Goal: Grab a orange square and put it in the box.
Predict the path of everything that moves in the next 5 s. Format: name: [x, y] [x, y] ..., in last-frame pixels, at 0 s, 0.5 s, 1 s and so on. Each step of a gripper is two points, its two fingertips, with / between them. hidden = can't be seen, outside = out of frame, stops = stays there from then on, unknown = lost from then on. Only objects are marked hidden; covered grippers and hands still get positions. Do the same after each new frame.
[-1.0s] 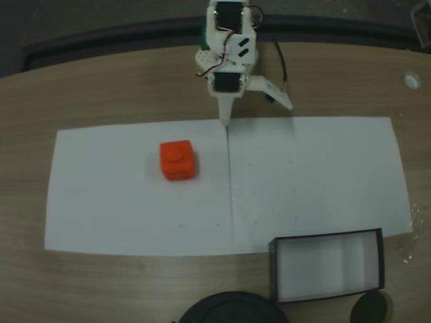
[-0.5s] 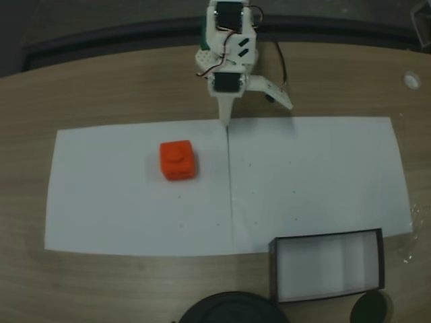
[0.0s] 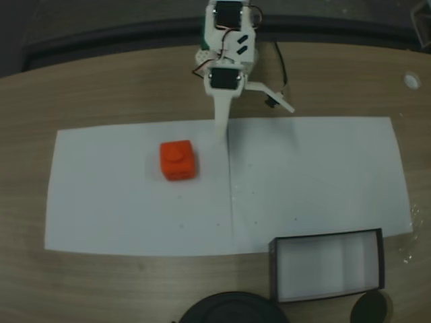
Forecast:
orange cube: [178, 160] [178, 160] [178, 160] [178, 161] [179, 161] [246, 197] [313, 232] [331, 254] [328, 259] [332, 262] [332, 262]
gripper: [220, 144]/[222, 142] [180, 124]/[194, 126] [183, 154]/[201, 128] [161, 168]/[185, 139] [174, 176]/[186, 156] [216, 196]/[219, 176] [366, 236]/[349, 220] [353, 266]/[339, 249] [349, 262]/[326, 230] [331, 202]/[331, 202] outside

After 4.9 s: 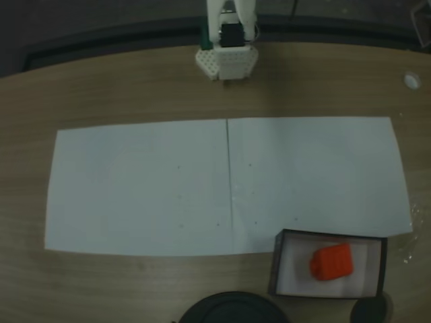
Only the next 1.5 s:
gripper: [258, 8]/[258, 8] outside [218, 28]/[218, 28] [243, 140]/[243, 140]

